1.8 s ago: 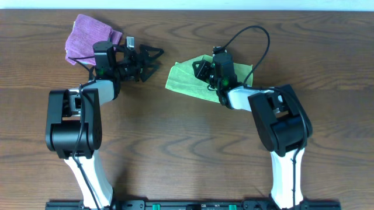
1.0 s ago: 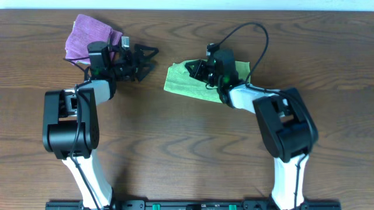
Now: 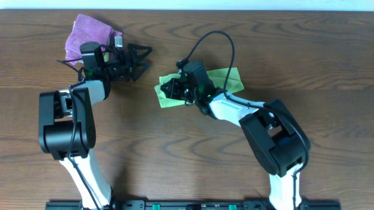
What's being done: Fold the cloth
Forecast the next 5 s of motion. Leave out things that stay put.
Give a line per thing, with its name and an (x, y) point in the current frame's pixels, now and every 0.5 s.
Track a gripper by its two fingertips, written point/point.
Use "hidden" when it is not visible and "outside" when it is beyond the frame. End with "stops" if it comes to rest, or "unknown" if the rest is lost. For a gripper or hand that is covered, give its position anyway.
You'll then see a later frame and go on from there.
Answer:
robot's left gripper: (148, 63)/(151, 49) (148, 64)/(151, 50) (148, 64)/(151, 50) (149, 64)/(152, 51) (149, 65)/(152, 51) (149, 65)/(152, 51) (149, 65)/(152, 51) (149, 65)/(152, 51) (149, 65)/(152, 51) (153, 66)/(156, 52) (163, 68)/(167, 55)
robot's right gripper: (162, 88)/(162, 88) (178, 80)/(193, 82) (200, 97)/(217, 101) (204, 104)/(218, 108) (204, 102)/(215, 106) (209, 101)/(210, 102) (214, 94)/(214, 94) (240, 82)/(240, 82) (236, 78)/(246, 82) (233, 69)/(242, 73) (225, 58)/(233, 63)

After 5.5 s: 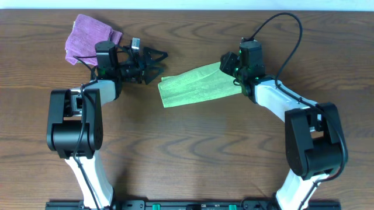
robot's left gripper: (163, 68)/(167, 55) (163, 68)/(167, 55) (163, 68)/(167, 55) (163, 68)/(167, 55) (163, 68)/(167, 55) (158, 67)/(162, 53) (159, 68)/(162, 54) (160, 63)/(162, 55) (188, 83)/(189, 82) (184, 96)/(184, 96) (184, 96)/(184, 96)
robot's right gripper: (222, 57)/(231, 62) (223, 60)/(231, 64) (223, 57)/(229, 60) (223, 58)/(229, 61) (225, 61)/(225, 61) (229, 70)/(229, 70) (232, 78)/(238, 81) (227, 71)/(241, 77) (237, 64)/(254, 71) (231, 70)/(248, 77) (228, 76)/(240, 80)

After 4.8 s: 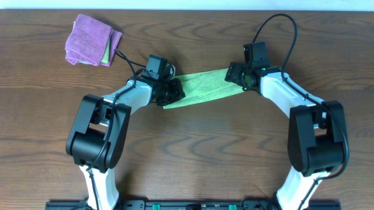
green cloth: (203, 87) (202, 87) (201, 87) (200, 87) (199, 88) (195, 82) (188, 82) (179, 84) (170, 87) stops
robot's left gripper: (184, 96)/(184, 96) (183, 96)/(184, 96) (178, 96)/(178, 95) (178, 96)/(178, 96) (177, 96)/(178, 96) (176, 95)/(176, 95) (174, 94)/(174, 94) (173, 94)/(174, 93) (152, 81)/(152, 80) (140, 76)/(141, 75) (138, 76)/(142, 75)
robot's right gripper: (228, 73)/(244, 79) (230, 78)/(230, 78) (226, 73)/(241, 77) (228, 73)/(241, 76) (229, 76)/(234, 77) (229, 65)/(229, 65) (205, 56)/(205, 56) (174, 70)/(174, 70) (164, 75)/(164, 75) (148, 85)/(155, 83) (145, 85)/(153, 83)

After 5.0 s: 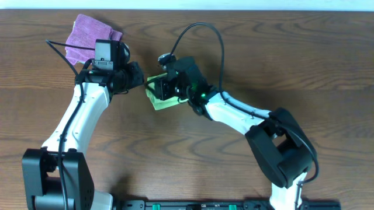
green cloth: (170, 89) (171, 89) (171, 89) (171, 89) (171, 89) (171, 89) (172, 87) (171, 81) (123, 13) (100, 8) (93, 16)
robot's left gripper: (138, 76)/(142, 75) (134, 80)/(156, 70) (143, 87)/(161, 73) (155, 101)/(171, 85) (148, 106)/(164, 89) (151, 107)/(168, 92) (156, 102)/(171, 88) (163, 82)/(163, 82) (118, 13)/(119, 12) (95, 9)/(96, 9) (89, 19)/(89, 18)
robot's right gripper: (145, 85)/(153, 83) (183, 64)/(205, 62) (227, 94)/(252, 87) (241, 128)/(267, 124) stops

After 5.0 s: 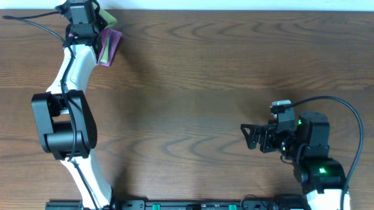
green cloth: (93, 16) (94, 25) (94, 31) stops
robot's left gripper: (89, 19)/(89, 18) (88, 41)/(90, 39) (81, 46)/(94, 36) (75, 49)/(90, 39) (69, 50)/(86, 39) (63, 45)/(82, 34) (58, 44)/(78, 32) (59, 50)/(71, 44) (29, 86)/(65, 68) (47, 107)/(85, 94) (85, 115)/(115, 107)

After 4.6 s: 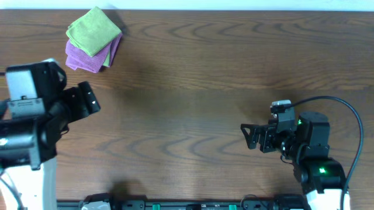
robot's left gripper: (55, 104)/(91, 92) (89, 122)/(117, 116) (94, 137)/(123, 136) (102, 139)/(130, 141) (103, 141)/(131, 143) (101, 141)/(129, 143) stops
robot's right gripper: (242, 126)/(267, 122) (242, 126)/(267, 122) (242, 126)/(267, 122) (242, 126)/(267, 122) (242, 126)/(267, 122) (242, 126)/(267, 122) (242, 126)/(267, 122) (256, 133)/(286, 130) (259, 146)/(289, 144) (262, 145)/(292, 147) (263, 145)/(292, 147)

